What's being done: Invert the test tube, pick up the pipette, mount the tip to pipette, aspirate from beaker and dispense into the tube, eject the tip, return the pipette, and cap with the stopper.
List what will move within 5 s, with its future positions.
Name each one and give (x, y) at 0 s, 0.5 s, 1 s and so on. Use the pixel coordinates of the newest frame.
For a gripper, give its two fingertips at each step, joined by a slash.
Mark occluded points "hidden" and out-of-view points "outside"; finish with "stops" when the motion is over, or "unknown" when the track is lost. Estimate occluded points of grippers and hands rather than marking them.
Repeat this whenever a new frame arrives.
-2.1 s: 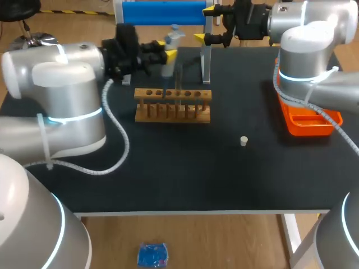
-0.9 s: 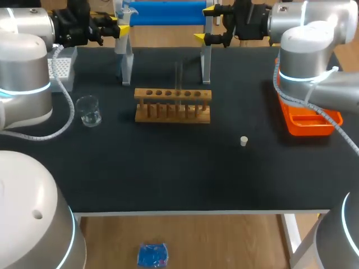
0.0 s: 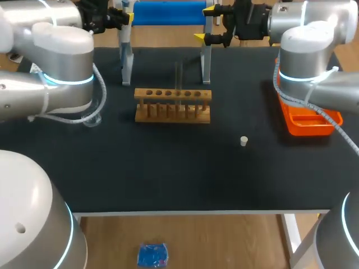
white pipette with blue tip: (125, 24) (128, 21) (132, 19) (134, 19) (134, 19) (136, 20) (138, 20) (138, 22) (139, 24) stops
robot's left gripper: (126, 12)/(132, 15) (127, 8)/(133, 10) (132, 8)/(139, 9) (134, 9)/(140, 10) (131, 7)/(138, 9) (132, 8)/(139, 10) (132, 9)/(139, 10) (133, 12)/(140, 13) (134, 13)/(142, 14) (126, 9)/(151, 12) outside/(155, 2)

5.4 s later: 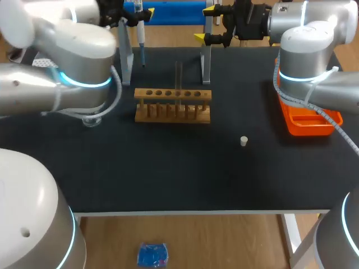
robot's left gripper: outside/(152, 9) outside/(143, 18) (145, 16)/(141, 38) (152, 37)/(152, 55) (147, 45)/(155, 64) (148, 52)/(160, 70) stops
robot's right gripper: (193, 36)/(201, 14) (193, 36)/(201, 14) (193, 36)/(201, 14) (193, 36)/(201, 14) (193, 36)/(201, 14) (193, 36)/(201, 14) (193, 36)/(201, 14) (195, 36)/(203, 14) (242, 73)/(252, 52) (272, 129)/(278, 106) (267, 147)/(272, 124)

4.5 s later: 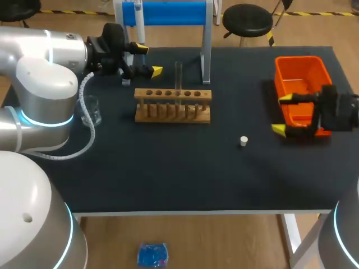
small white stopper: (244, 141) (244, 141) (244, 141) (244, 141) (244, 141) (244, 141) (244, 141) (244, 141) (244, 139) (243, 136) (242, 126)
robot's right gripper: (271, 127)/(276, 104) (269, 147)/(273, 124) (255, 147)/(261, 124) (248, 146)/(253, 125) (241, 147)/(246, 127) (238, 145)/(241, 130) (236, 144)/(239, 132) (237, 142)/(239, 133) (237, 144)/(239, 135) (238, 142)/(239, 138) (238, 131)/(238, 127)

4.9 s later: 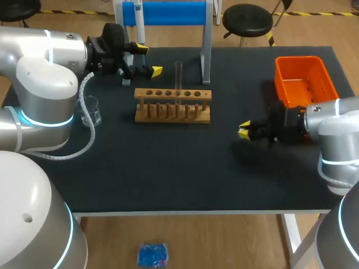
small white stopper: (243, 133) (235, 83) (225, 59) (215, 52) (195, 50) (179, 53) (177, 55) stops
robot's right gripper: (237, 135)/(238, 131) (233, 87)/(235, 83) (211, 50)/(212, 46) (209, 49)/(211, 45) (188, 49)/(189, 45) (172, 54)/(173, 50) (172, 56)/(173, 52) (172, 59)/(172, 55) (173, 61)/(173, 57) (173, 59)/(173, 55) (173, 57)/(174, 53)

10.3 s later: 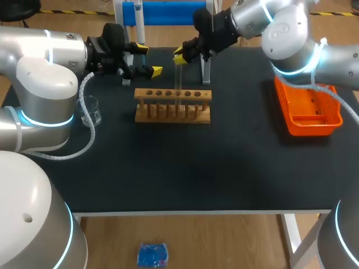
robot's right gripper: (173, 62)/(174, 58) (173, 59)/(173, 55) (172, 58)/(172, 54) (174, 62)/(174, 58) (175, 66)/(174, 62) (174, 69)/(175, 63) (170, 60)/(175, 40) (168, 55)/(173, 35) (174, 47)/(174, 42) (171, 46)/(171, 46) (171, 49)/(171, 49)

